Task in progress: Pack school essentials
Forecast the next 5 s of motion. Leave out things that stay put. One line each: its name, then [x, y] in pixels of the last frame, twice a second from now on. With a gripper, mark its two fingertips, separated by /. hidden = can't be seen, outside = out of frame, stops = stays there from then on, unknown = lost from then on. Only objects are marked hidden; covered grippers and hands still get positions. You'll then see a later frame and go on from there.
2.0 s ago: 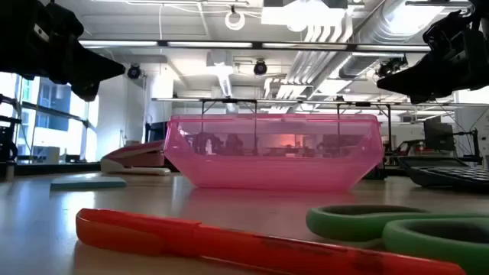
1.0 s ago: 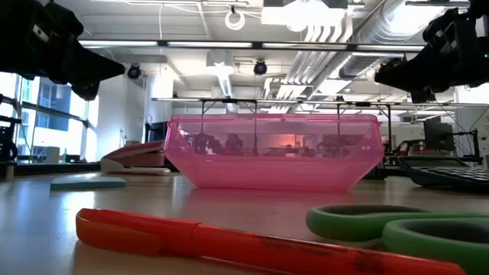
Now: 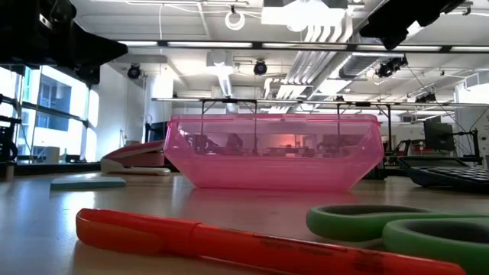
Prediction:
robot's left gripper: [127, 49]/[127, 49] [129, 52]/[129, 52] [131, 58]/[131, 58] [130, 69]/[130, 69] [130, 76]/[130, 75] stops
robot's right gripper: [368, 24]/[359, 34] outside/[347, 7] outside outside outside [444, 8]/[387, 36] [479, 80]/[397, 100] [472, 175]/[391, 170] [430, 196]/[369, 188] [438, 236]/[374, 222] [434, 261]/[375, 242]

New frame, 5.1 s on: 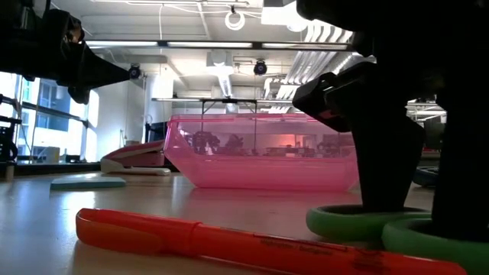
green-handled scissors: [419, 231] [421, 234] [358, 163] [296, 92] [246, 47] [247, 100] [247, 133] [248, 149] [253, 160] [258, 171] [260, 178]
translucent pink pencil case: [274, 151] [274, 151] [274, 151] [275, 151] [276, 151] [276, 151] [282, 151] [289, 153] [290, 156] [291, 159] [292, 159]
robot's left gripper: [130, 76]/[130, 75] [130, 76]/[130, 76] [130, 76]/[130, 75] [130, 76]/[130, 75] [130, 74]/[130, 74] [130, 74]/[130, 74] [130, 74]/[130, 74] [130, 75]/[130, 74] [130, 75]/[130, 75] [131, 76]/[131, 69] [135, 49]/[135, 40]
robot's right gripper: [429, 260]/[379, 243] [427, 259]/[395, 248] [359, 115]/[342, 119] outside [221, 34]/[218, 38] [229, 97]/[224, 100] [234, 137]/[229, 138] [234, 142]/[227, 145] [250, 87]/[245, 93] [307, 48]/[304, 52] [343, 74]/[341, 76]

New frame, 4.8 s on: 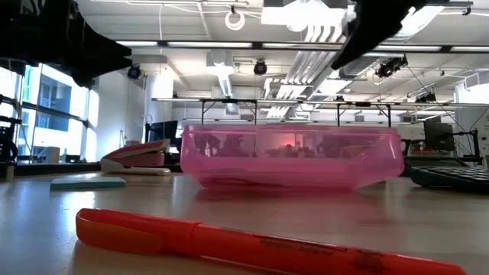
robot's left gripper: [132, 60]/[132, 51] [141, 44]/[144, 36] [130, 67]/[133, 53] [85, 82]/[88, 62] [78, 6]/outside outside [68, 0]/outside outside/[0, 36] outside outside outside
robot's right gripper: [338, 66]/[334, 70] [344, 74]/[341, 76] [343, 76]/[342, 77] [348, 81]/[346, 81] [352, 84]/[349, 83] stops

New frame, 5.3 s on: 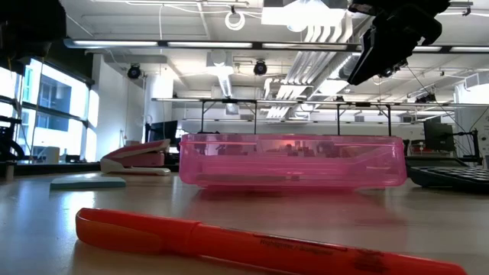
translucent pink pencil case: [293, 162] [293, 162] [293, 162] [293, 162] [293, 162] [293, 162] [293, 162] [293, 162] [293, 164] [294, 173] [294, 174]
pink eraser: hidden hidden hidden hidden hidden [110, 105] [213, 103] [240, 119] [240, 142] [246, 193] [246, 194]
robot's left gripper: outside outside outside outside outside [120, 106]/[127, 106] [221, 102]/[226, 102] [240, 122]/[242, 121] [234, 141]/[236, 140] [238, 153]/[240, 152] [231, 93]/[231, 90]
robot's right gripper: [352, 84]/[349, 83] [352, 84]/[349, 83] [352, 84]/[349, 83] [354, 86]/[351, 85] [354, 85]/[351, 85] [354, 85]/[351, 85] [361, 91]/[359, 90] [372, 97]/[371, 97] [372, 97]/[371, 97] [372, 98]/[371, 97] [357, 90]/[357, 89]

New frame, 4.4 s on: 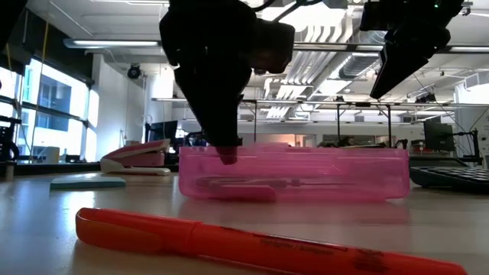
robot's left gripper: [234, 160]/[236, 160] [238, 108]/[238, 105] [208, 73]/[206, 69] [190, 112]/[191, 110] [212, 124]/[214, 122] [204, 128]/[207, 127] [196, 134]/[198, 133] stops
robot's right gripper: [372, 98]/[371, 98] [364, 94]/[364, 93] [324, 72]/[325, 73] [305, 71]/[308, 71] [294, 74]/[298, 74] [277, 100]/[281, 99] [300, 131]/[302, 132] [316, 159]/[317, 159] [306, 166]/[307, 165] [309, 178]/[309, 177] [311, 178]/[311, 178]

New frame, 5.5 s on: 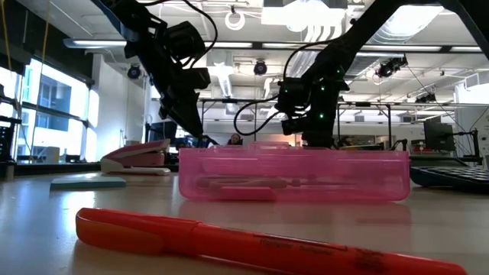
grey pencil with orange cap: hidden hidden hidden [295, 119] [290, 129] [285, 140] [282, 151] [279, 163] [277, 176] [275, 183] [275, 183]
robot's left gripper: [198, 134]/[201, 132] [197, 134]/[200, 132] [196, 134]/[199, 133] [196, 134]/[199, 133] [196, 134]/[199, 133] [196, 134]/[199, 133] [196, 134]/[199, 133] [196, 134]/[199, 133] [195, 135]/[199, 133] [184, 140]/[188, 138] [213, 115]/[212, 119]
robot's right gripper: [312, 177]/[312, 177] [315, 158]/[316, 158] [334, 125]/[334, 125] [351, 108]/[350, 108] [355, 118]/[353, 118] [342, 135]/[340, 135] [344, 152]/[342, 152] [348, 152]/[340, 152] [338, 135]/[330, 136] [327, 95]/[323, 95] [327, 86]/[326, 87]

